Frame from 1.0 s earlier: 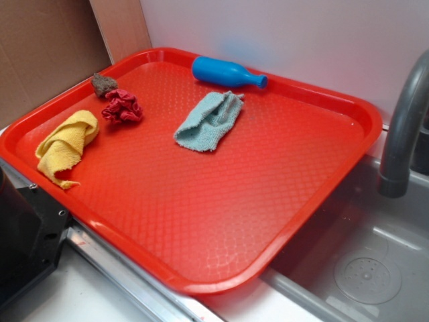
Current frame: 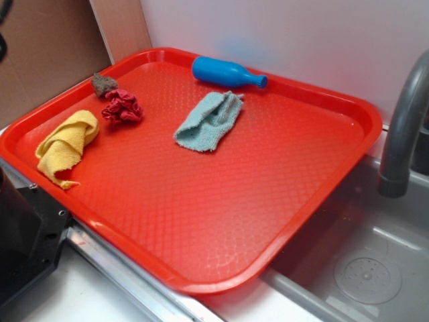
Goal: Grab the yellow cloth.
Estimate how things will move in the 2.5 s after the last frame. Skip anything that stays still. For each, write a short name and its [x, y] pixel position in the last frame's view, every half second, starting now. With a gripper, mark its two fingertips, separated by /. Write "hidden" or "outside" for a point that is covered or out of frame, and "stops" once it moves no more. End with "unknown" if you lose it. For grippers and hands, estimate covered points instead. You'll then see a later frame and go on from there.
yellow cloth: [66, 145] [66, 145] [66, 145] [60, 135] [49, 118] [40, 105]
robot's right gripper: outside/[0, 52] [13, 90]/[56, 101] [48, 120]/[87, 132] [67, 134]/[98, 147] [60, 143]/[78, 151] [62, 88]/[74, 96]

